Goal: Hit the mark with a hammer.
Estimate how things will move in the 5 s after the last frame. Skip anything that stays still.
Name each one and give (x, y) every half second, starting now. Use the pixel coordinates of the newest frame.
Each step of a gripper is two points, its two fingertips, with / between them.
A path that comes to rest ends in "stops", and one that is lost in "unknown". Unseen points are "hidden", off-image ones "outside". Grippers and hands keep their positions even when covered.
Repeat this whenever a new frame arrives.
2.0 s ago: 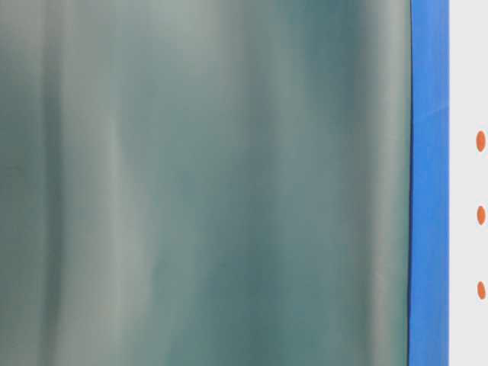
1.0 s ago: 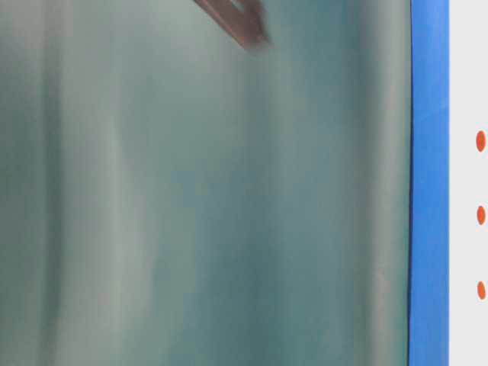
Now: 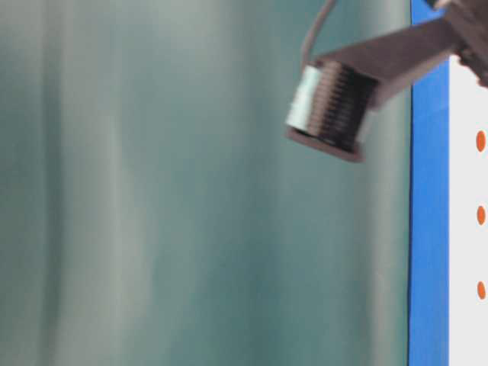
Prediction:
wooden mallet: hidden hidden hidden (421, 246) (362, 234) (290, 227) (248, 233) (241, 235) stops
robot's left gripper: outside outside outside outside outside outside outside outside outside (188, 340)/outside (192, 298)/(138, 312)
robot's right gripper: outside outside outside (412, 171)/(411, 173) (353, 196)/(352, 194) (299, 208)/(293, 207) (249, 220)/(237, 221) stops

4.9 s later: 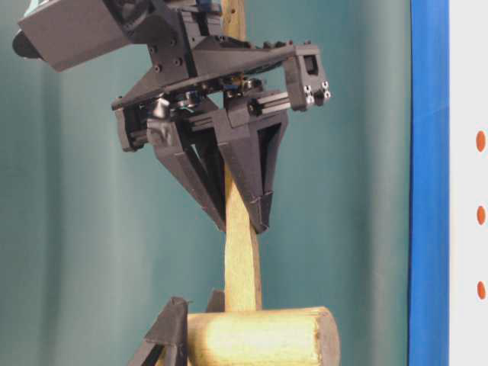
wooden mallet: (242, 235) (244, 233) (241, 231) (271, 235) (303, 239) (312, 242) (311, 245) (312, 246) (310, 210) (299, 161) (298, 165)
robot's left gripper: (194, 299)/(137, 315) (184, 301)/(153, 309) (181, 301)/(150, 309) (197, 305)/(172, 311) (221, 310)/(224, 322) (217, 311)/(220, 325) (216, 316)/(220, 332) (216, 317)/(219, 333) (199, 334)/outside outside outside
robot's right gripper: (247, 221)/(234, 221) (248, 220)/(235, 221) (250, 215)/(238, 216) (284, 194)/(219, 205) (263, 183)/(237, 186) (354, 219)/(319, 210) (339, 213)/(336, 213) (340, 213)/(338, 212) (333, 171)/(331, 171) (321, 89)/(320, 89) (317, 94)/(316, 93)

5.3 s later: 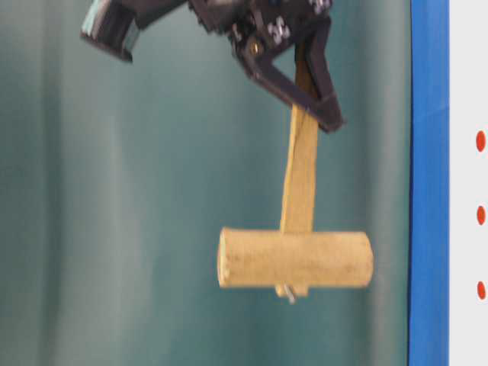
wooden mallet: (300, 179) (354, 193) (408, 207) (342, 162) (353, 139) (382, 139) (381, 118) (387, 84) (370, 82) (344, 90) (336, 140)
robot's right gripper: (322, 124)/(321, 124) (323, 167)/(322, 165) (465, 150)/(462, 148) (347, 119)/(347, 118) (331, 78)/(331, 78) (458, 66)/(455, 65) (324, 31)/(324, 30) (353, 13)/(352, 13) outside (363, 3)/(362, 4) (357, 101)/(356, 101)

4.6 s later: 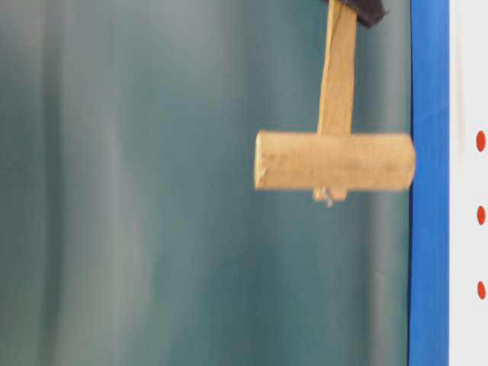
wooden mallet: (338, 91) (335, 157) (333, 223) (333, 235) (334, 236) (335, 236) (343, 240) (352, 243) (361, 247) (332, 251) (330, 253)
robot's left gripper: outside outside outside outside (244, 303)/(249, 323) (250, 301)/(252, 310) (253, 302)/(255, 311) (257, 304)/(257, 313) (284, 320)/(260, 319) (281, 330)/(236, 318) (279, 333)/(232, 322)
robot's right gripper: (362, 14)/(361, 15) (361, 135)/(360, 134) (355, 195)/(354, 193) (355, 195)/(354, 193) (355, 195)/(354, 193) (358, 194)/(356, 193) (364, 193)/(362, 192) (369, 198)/(355, 188) (328, 193)/(310, 181) (348, 194)/(317, 188) (365, 206)/(350, 203)

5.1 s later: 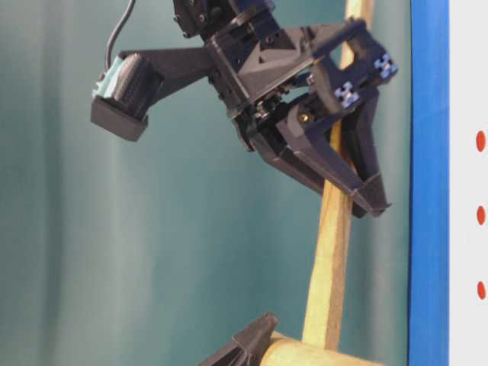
wooden mallet: (331, 253) (332, 255) (334, 253) (340, 196) (350, 183) (368, 189) (384, 194) hidden hidden hidden hidden
robot's left gripper: (279, 333)/(233, 322) (279, 333)/(234, 323) (288, 338)/(203, 321) outside outside outside outside outside outside stops
robot's right gripper: (362, 205)/(354, 204) (364, 205)/(357, 204) (366, 204)/(359, 203) (359, 121)/(353, 122) (352, 91)/(347, 93) (355, 88)/(352, 89) (424, 79)/(419, 81) outside outside outside outside

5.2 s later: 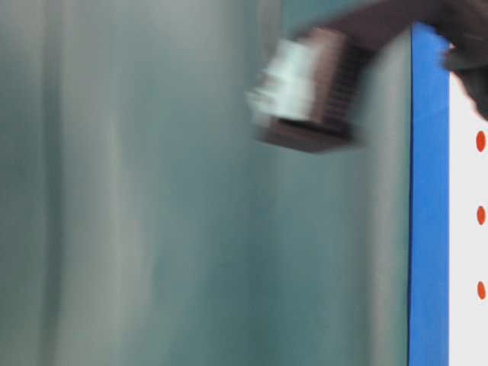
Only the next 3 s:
robot's right gripper: outside (370, 149)/(347, 145) (224, 63)/(233, 64) outside outside stops

